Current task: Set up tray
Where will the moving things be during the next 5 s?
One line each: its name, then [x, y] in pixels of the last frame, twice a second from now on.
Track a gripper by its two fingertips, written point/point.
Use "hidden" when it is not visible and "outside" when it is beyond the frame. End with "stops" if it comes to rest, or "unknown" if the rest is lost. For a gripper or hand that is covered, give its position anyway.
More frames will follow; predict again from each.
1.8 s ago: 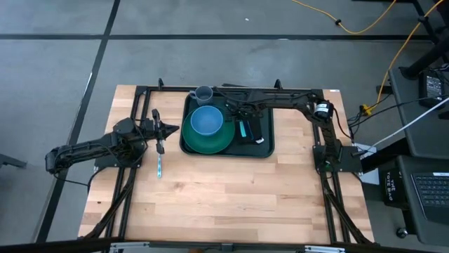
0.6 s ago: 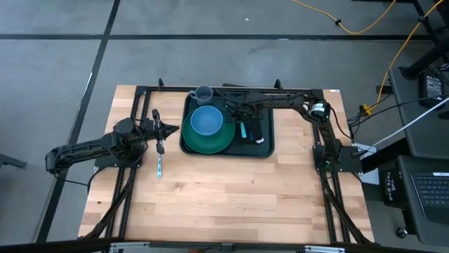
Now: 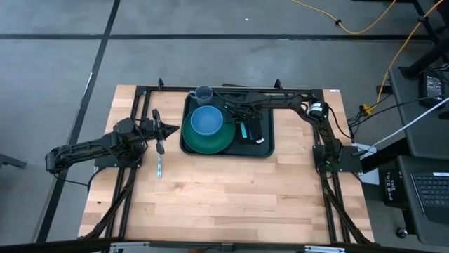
robot's left gripper: [179, 128]/[179, 128] [179, 128]/[179, 128] [179, 128]/[180, 128] [180, 128]/[180, 129] [179, 128]/[179, 128] [180, 132]/[180, 132] [176, 131]/[176, 131] [162, 132]/[162, 132] [158, 141]/[158, 141] [163, 144]/[163, 144] [159, 151]/[159, 151]
robot's right gripper: [240, 120]/[243, 120] [239, 120]/[243, 120] [239, 120]/[244, 120] [239, 114]/[244, 113] [243, 117]/[248, 113] [236, 140]/[240, 136] [236, 140]/[240, 136] [237, 142]/[240, 137] [237, 143]/[241, 138] stops

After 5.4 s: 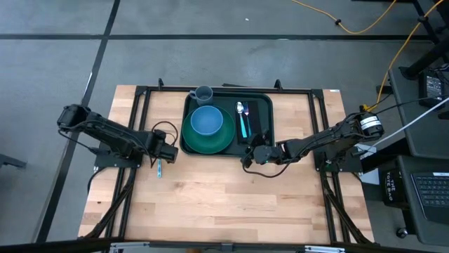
knife with light blue handle: [159, 156] [159, 156] [159, 156] [161, 156] [166, 152] [173, 147] [180, 143] [190, 149] [199, 153] [208, 154] [217, 156]
robot's left gripper: [158, 152]/[159, 152] [160, 152]/[163, 153] [157, 155]/[162, 156] [159, 156]/[160, 156] [160, 155]/[161, 155] [167, 149]/[167, 149] [178, 145]/[178, 145] [191, 150]/[191, 150] [201, 157]/[201, 157] [208, 155]/[208, 155] [214, 158]/[214, 159]
robot's right gripper: [240, 143]/[244, 139] [240, 144]/[243, 140] [240, 144]/[243, 140] [239, 144]/[243, 140] [239, 144]/[243, 140] [239, 144]/[243, 140] [239, 144]/[243, 140] [237, 147]/[240, 142] [229, 152]/[231, 146] [224, 158]/[224, 151] [224, 158]/[223, 151]

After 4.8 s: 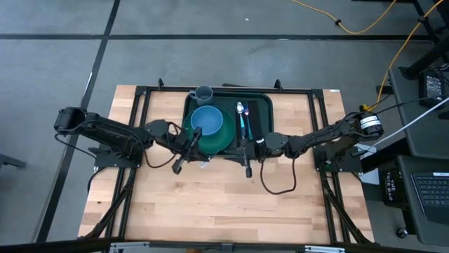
knife with light blue handle: [213, 155] [224, 156] stops
robot's left gripper: [210, 159]/[209, 159] [221, 158]/[220, 158] [227, 156]/[227, 156] [228, 155]/[227, 155] [227, 155]/[227, 155] [227, 157]/[227, 158] [227, 159]/[227, 159] [227, 157]/[227, 157] [228, 156]/[227, 157] [229, 154]/[224, 160] [221, 152]/[217, 158]
robot's right gripper: [224, 158]/[223, 151] [224, 160]/[223, 153] [225, 162]/[223, 154] [226, 165]/[224, 157] [226, 165]/[224, 158] [225, 166]/[223, 158] [225, 164]/[222, 157] [225, 165]/[224, 160] [225, 163]/[224, 161] [225, 163]/[224, 161] [224, 159]/[224, 157]

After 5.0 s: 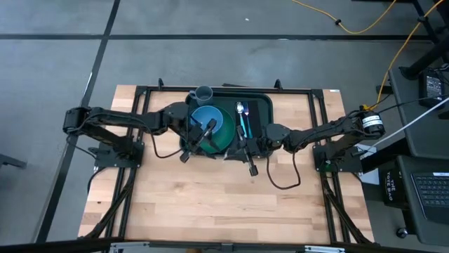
knife with light blue handle: [227, 154] [231, 144] [236, 133] [240, 123] [254, 114] [260, 109] [256, 111] [254, 112] [253, 114] [254, 117] [255, 117]
robot's left gripper: [221, 152]/[217, 158] [215, 155]/[213, 158] [201, 147]/[201, 148] [196, 138]/[196, 138] [197, 124]/[197, 124] stops
robot's right gripper: [224, 159]/[224, 157] [225, 163]/[224, 162] [229, 149]/[229, 148] [240, 132]/[240, 131] [258, 121]/[259, 120] [259, 114]/[260, 114] [257, 119]/[258, 119] [253, 117]/[254, 117] [252, 120]/[253, 120] [254, 122]/[255, 122] [255, 122]/[256, 123]

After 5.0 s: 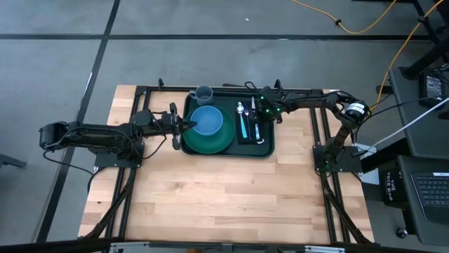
robot's left gripper: [197, 123]/[197, 123] [197, 123]/[197, 123] [197, 123]/[197, 123] [197, 123]/[197, 123] [197, 123]/[197, 123] [197, 123]/[197, 123] [184, 118]/[184, 118] [177, 120]/[177, 120] [175, 122]/[175, 122] stops
robot's right gripper: [255, 122]/[256, 123] [254, 123]/[255, 123] [253, 122]/[255, 123] [253, 121]/[255, 122] [261, 120]/[263, 120] [272, 116]/[272, 116] [266, 121]/[266, 121] [262, 130]/[262, 130] [258, 136]/[259, 136] [263, 141]/[263, 141] [277, 145]/[278, 145]

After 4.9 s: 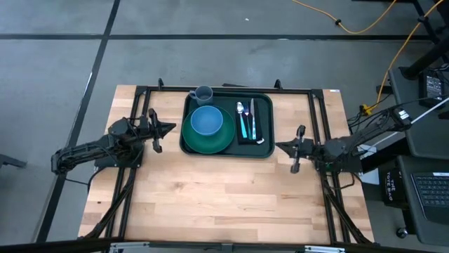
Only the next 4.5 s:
robot's right gripper: [275, 144]/[275, 143] [284, 146]/[284, 146] [285, 157]/[285, 157] stops

